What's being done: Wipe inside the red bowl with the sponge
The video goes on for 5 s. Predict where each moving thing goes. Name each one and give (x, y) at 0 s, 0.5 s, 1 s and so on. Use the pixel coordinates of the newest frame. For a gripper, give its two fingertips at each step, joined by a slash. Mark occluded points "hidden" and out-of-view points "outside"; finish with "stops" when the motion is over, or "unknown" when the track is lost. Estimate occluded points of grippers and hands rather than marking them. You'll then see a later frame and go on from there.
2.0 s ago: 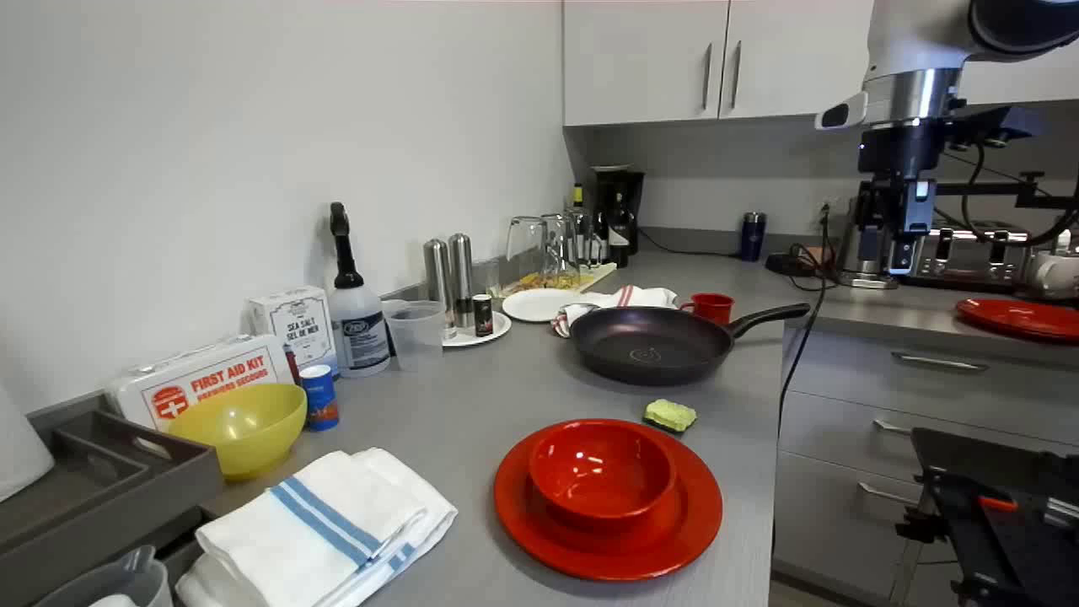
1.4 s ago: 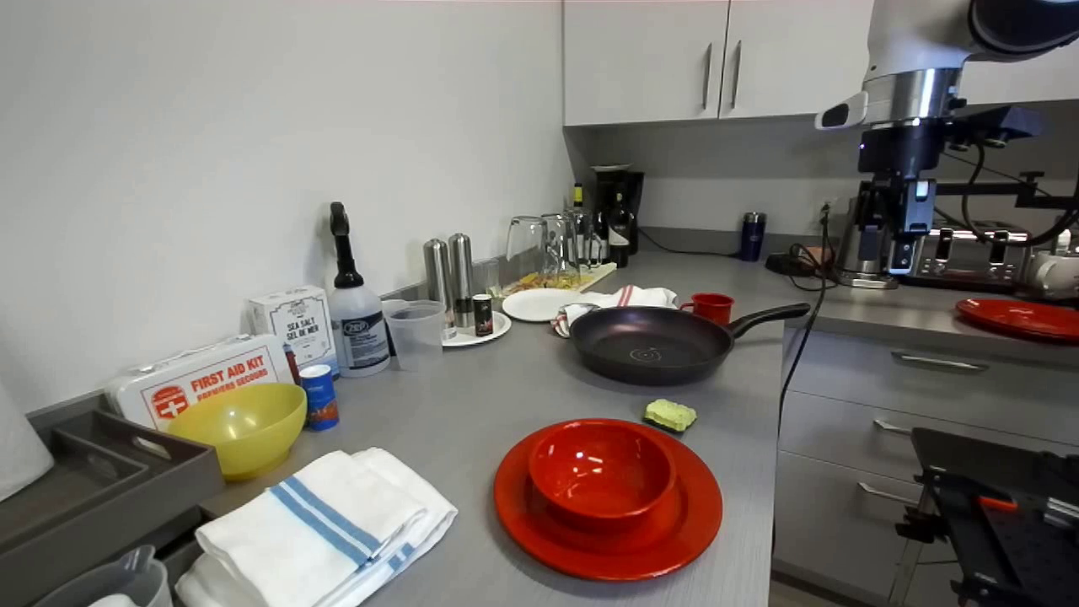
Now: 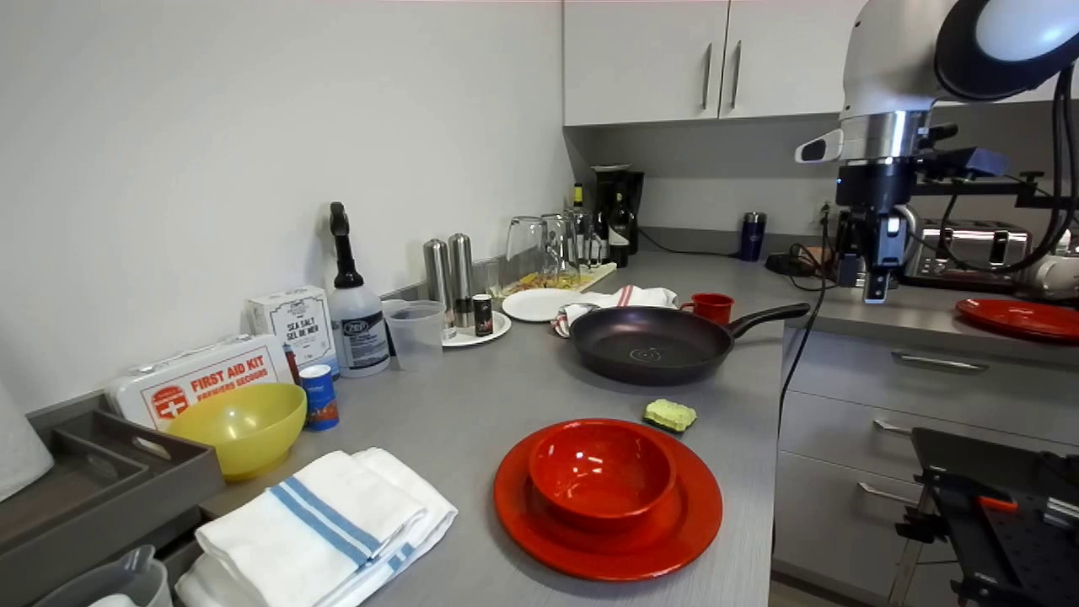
gripper: (845, 286)/(869, 302) (806, 318)/(835, 342) (735, 320)/(736, 342) (697, 342)/(675, 361) (699, 353)/(671, 372) (707, 365)/(676, 383) (717, 391)/(688, 414) (704, 405)/(675, 428) (691, 400)/(663, 424) stops

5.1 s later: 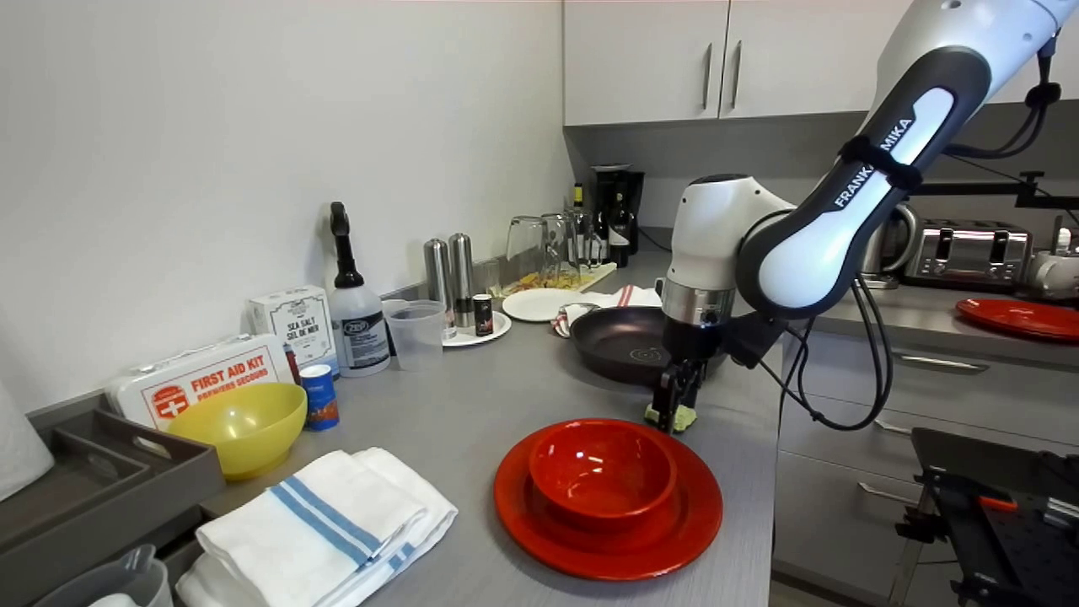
yellow-green sponge: (669, 416) (666, 417) (669, 391) (689, 348) (722, 345) (740, 408) (711, 436) (670, 444) (629, 452) (598, 463) (604, 486)
gripper: (686, 408)/(664, 432) (676, 414)/(663, 428) (673, 397)/(661, 410) (698, 333)/(692, 345) (728, 339)/(731, 353) (746, 404)/(759, 427) (708, 420)/(720, 445) (650, 426)/(651, 449) (617, 451)/(613, 474) (613, 456)/(606, 476) (618, 464)/(610, 485)

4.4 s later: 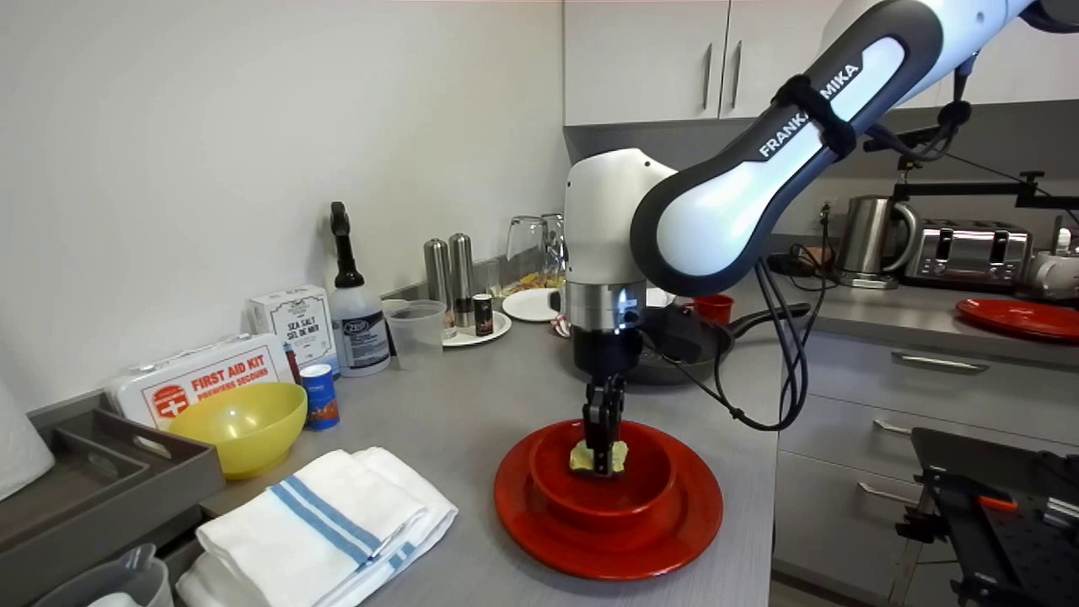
yellow-green sponge: (597, 459) (603, 482) (609, 504) (613, 520) (609, 497) (601, 466) (601, 460) (611, 446) (614, 432) (620, 453) (632, 490)
red bowl: (602, 475) (607, 481) (612, 486) (615, 489) (609, 474) (599, 449) (600, 450) (607, 455) (615, 449) (622, 455) (635, 480)
gripper: (610, 453)/(604, 473) (617, 461)/(610, 482) (624, 492)/(615, 514) (629, 520)/(619, 543) (621, 489)/(613, 511) (607, 462)/(605, 486) (610, 459)/(616, 489) (614, 437)/(623, 467) (614, 420)/(624, 450) (621, 437)/(630, 468) (630, 480)/(638, 514)

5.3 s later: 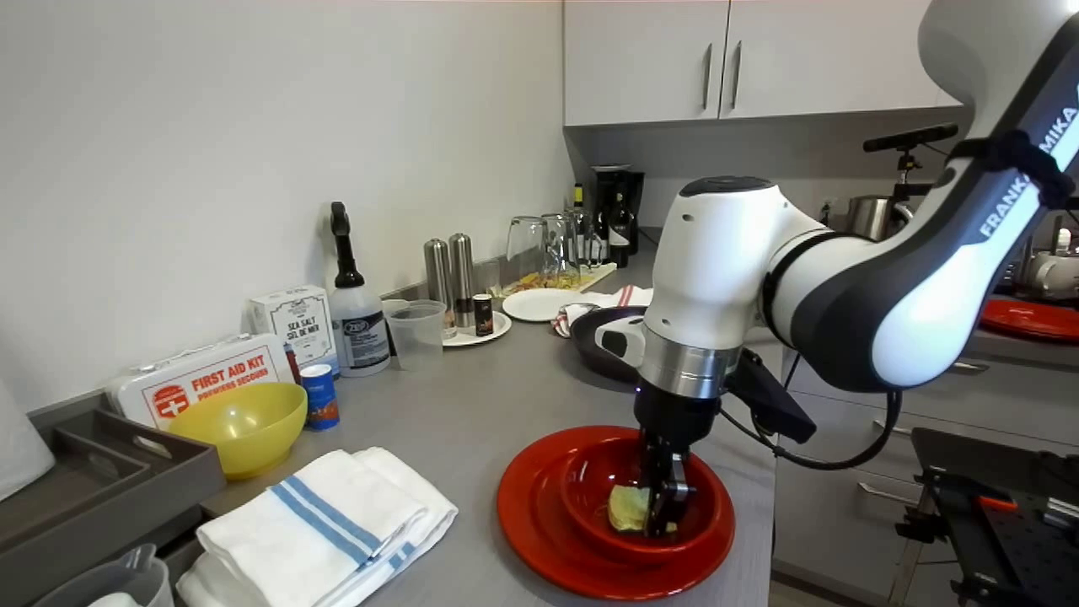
yellow-green sponge: (641, 511) (664, 509) (656, 481) (638, 481) (615, 481) (611, 482) (612, 485) (629, 493) (645, 500) (664, 502) (688, 501)
red bowl: (641, 497) (650, 502) (658, 497) (655, 490) (646, 482) (636, 480) (631, 479) (643, 483) (658, 489) stops
gripper: (642, 498)/(650, 532) (667, 495)/(673, 521) (664, 470)/(666, 492) (659, 470)/(661, 492) (622, 472)/(623, 496) (605, 468)/(605, 493) (621, 480)/(620, 504) (634, 482)/(634, 507) (655, 490)/(655, 515) (669, 490)/(670, 516) (699, 488)/(703, 514)

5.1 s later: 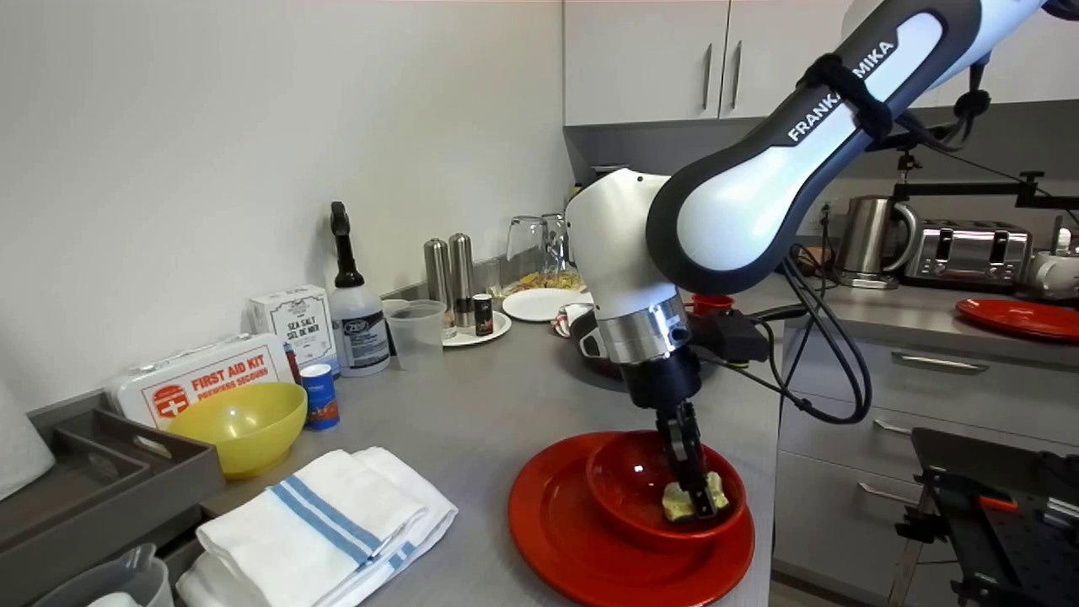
yellow-green sponge: (695, 501) (701, 496) (701, 491) (670, 495) (612, 487) (576, 470) (580, 449) (604, 442) (612, 443) (624, 457) (641, 488)
red bowl: (666, 491) (668, 491) (668, 491) (652, 489) (617, 483) (601, 478) (600, 477) (602, 472) (614, 468) (625, 467) (639, 477)
gripper: (702, 488)/(706, 513) (708, 481)/(713, 506) (706, 476)/(713, 501) (682, 484)/(686, 510) (612, 478)/(610, 503) (584, 464)/(579, 486) (593, 440)/(587, 461) (611, 435)/(611, 459) (616, 435)/(623, 463) (626, 443)/(637, 474) (645, 477)/(658, 510)

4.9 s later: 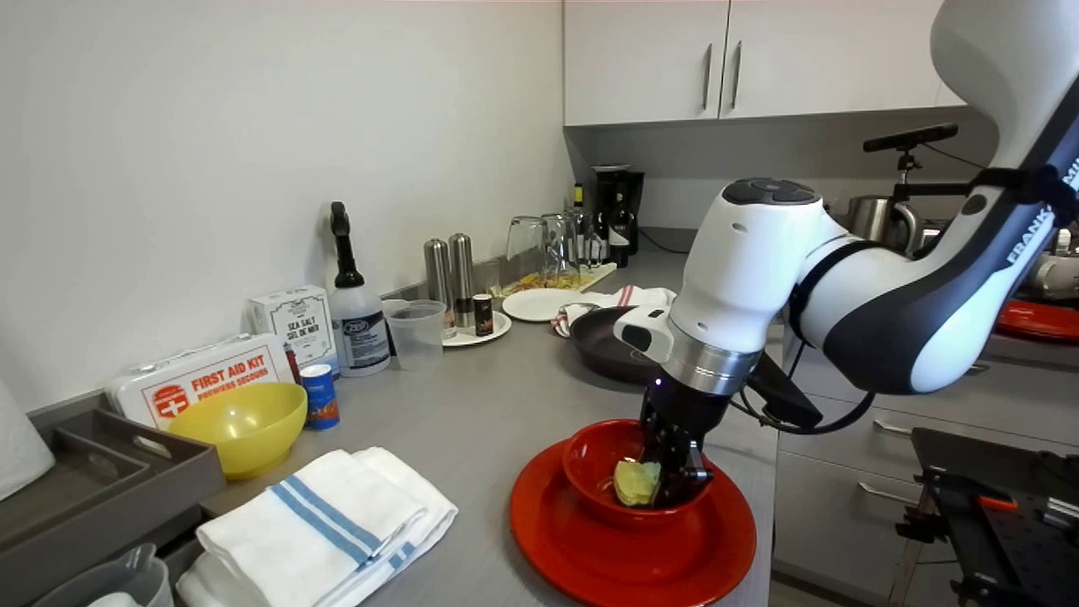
yellow-green sponge: (639, 484) (658, 511) (681, 527) (683, 520) (670, 516) (657, 512) (619, 497) (588, 475) stops
red bowl: (637, 474) (655, 496) (673, 511) (673, 511) (673, 511) (673, 511) (650, 505) (624, 498) (616, 495) (615, 488) (615, 481)
gripper: (643, 472)/(655, 505) (657, 495)/(669, 530) (686, 518)/(698, 551) (693, 508)/(700, 536) (702, 505)/(709, 532) (676, 506)/(679, 532) (623, 489)/(621, 513) (595, 469)/(590, 492) (597, 467)/(592, 489) (610, 478)/(605, 501) (608, 470)/(604, 493)

